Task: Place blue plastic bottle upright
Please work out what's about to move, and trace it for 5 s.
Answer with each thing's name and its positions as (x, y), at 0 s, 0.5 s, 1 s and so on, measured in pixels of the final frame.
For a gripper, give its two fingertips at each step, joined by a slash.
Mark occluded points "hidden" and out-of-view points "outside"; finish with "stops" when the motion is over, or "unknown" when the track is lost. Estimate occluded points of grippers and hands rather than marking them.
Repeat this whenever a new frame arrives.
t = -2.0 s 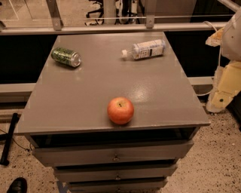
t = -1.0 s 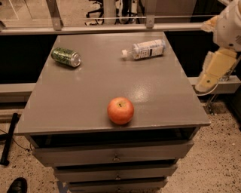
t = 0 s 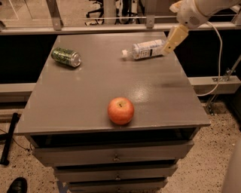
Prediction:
clear plastic bottle with white cap: (145, 50) (145, 50) (145, 50) (145, 50) (145, 50) (145, 49) (145, 46) (144, 36) (140, 25) (143, 24) (146, 23)
robot gripper with yellow fingers: (164, 53)/(170, 8) (155, 55)/(161, 15) (146, 57)/(151, 21) (143, 61)/(145, 28) (140, 63)/(141, 34) (138, 58)/(138, 41) (136, 54)/(137, 39) (136, 42)/(136, 27) (133, 29)/(135, 13) (137, 26)/(139, 12) (141, 23)/(143, 11)

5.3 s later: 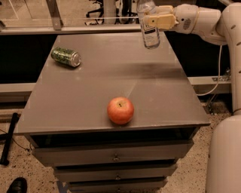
clear plastic bottle with white cap: (148, 22) (149, 30) (148, 37) (147, 41) (146, 46) (148, 47) (148, 45) (148, 44) (148, 44) (148, 44) (149, 46)
robot gripper with yellow fingers: (143, 21)/(146, 11) (145, 30)/(148, 21) (145, 37)/(147, 28) (143, 41)/(146, 33) (142, 46)/(145, 37) (144, 48)/(147, 39) (143, 47)/(147, 39) (146, 52)/(152, 37) (150, 57)/(157, 38) (154, 60)/(161, 40) (156, 61)/(164, 40)

